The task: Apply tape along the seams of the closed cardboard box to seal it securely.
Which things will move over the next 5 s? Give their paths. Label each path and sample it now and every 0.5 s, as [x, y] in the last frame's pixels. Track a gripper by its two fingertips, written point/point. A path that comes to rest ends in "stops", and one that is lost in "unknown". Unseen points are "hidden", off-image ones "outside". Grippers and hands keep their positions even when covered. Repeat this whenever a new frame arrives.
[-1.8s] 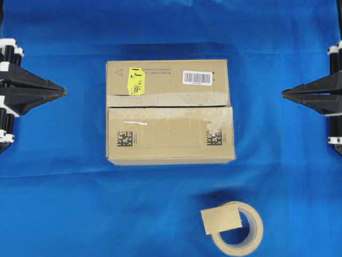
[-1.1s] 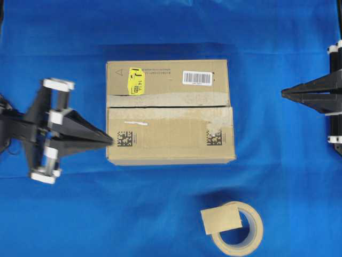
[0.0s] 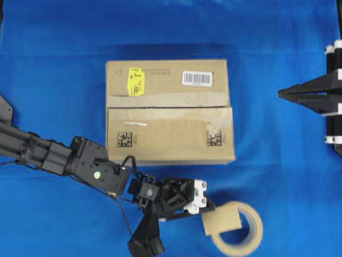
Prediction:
piece of tan tape: [222, 219] [223, 219] [221, 218] [218, 210] [209, 171] [194, 108] [184, 104] [175, 102] [171, 103] [168, 104] [168, 104]
left gripper: [215, 207]/[208, 213] [211, 211]/[208, 215] [210, 212]/[209, 215] [213, 203]/[212, 206] [204, 162]/[203, 165] [189, 100]/[189, 103] [170, 99]/[169, 102] [160, 100]/[159, 103] [156, 101]/[155, 103] [153, 102]/[152, 104] [153, 103]/[153, 105]
right gripper: [278, 93]/[278, 95] [276, 93]/[276, 96] [274, 94]/[274, 97] [273, 95]/[273, 98] [273, 95]/[273, 98] [268, 95]/[268, 97] [252, 94]/[252, 97] [219, 96]/[219, 98] [208, 96]/[208, 99] [195, 96]/[195, 99] [180, 89]/[180, 102]

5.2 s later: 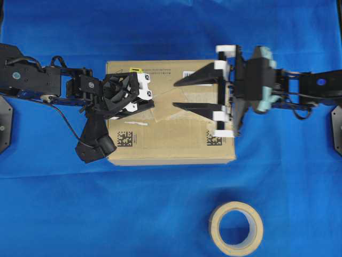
left gripper: [154, 103]/[154, 105] [154, 103]/[154, 105] [154, 103]/[154, 105] [159, 100]/[158, 104] [168, 97]/[166, 102] [170, 97]/[168, 101] [165, 95]/[164, 99] [160, 92]/[159, 96] [160, 88]/[160, 97] [159, 84]/[160, 99] [161, 107]/[161, 109]
right gripper: [174, 85]/[173, 104] [164, 92]/[163, 109] [164, 97]/[164, 108] stops

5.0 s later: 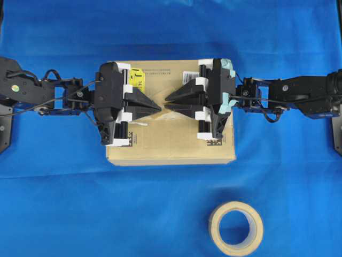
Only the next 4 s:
left gripper: [161, 108]/[161, 110] [166, 109]/[166, 111] [169, 104]/[169, 106] [163, 102]/[163, 104] [160, 103]/[160, 105] [161, 108]/[161, 110] [162, 113]/[162, 115] [162, 115]/[162, 116] [152, 116]/[152, 118]
right gripper: [165, 99]/[164, 106] [164, 95]/[164, 101] [161, 94]/[161, 96] [169, 94]/[169, 95] [170, 96]/[170, 97] [164, 101]/[164, 102] [158, 105]/[158, 106] [160, 107]/[160, 108] [175, 109]/[175, 110]

